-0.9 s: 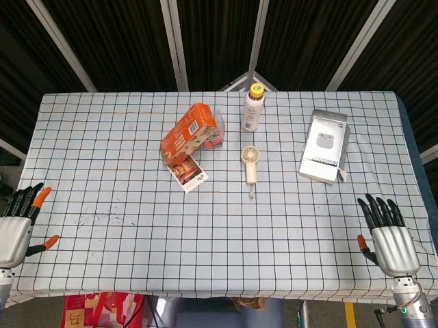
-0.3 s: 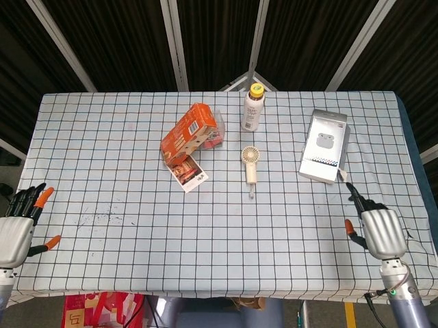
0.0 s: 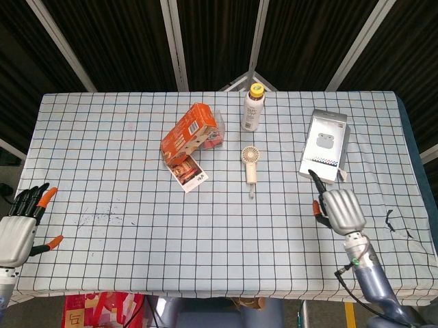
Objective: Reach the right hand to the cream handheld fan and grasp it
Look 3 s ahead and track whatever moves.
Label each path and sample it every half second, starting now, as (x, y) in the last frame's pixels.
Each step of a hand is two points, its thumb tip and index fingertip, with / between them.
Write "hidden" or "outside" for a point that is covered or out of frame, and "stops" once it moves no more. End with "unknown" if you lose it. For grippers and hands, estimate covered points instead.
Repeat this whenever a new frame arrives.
right hand: (315, 201)/(309, 170) (268, 191)/(260, 165) (258, 187)/(252, 162) (256, 188)/(251, 164) (257, 189)/(251, 164) (256, 191)/(250, 166) (254, 186)/(249, 162)

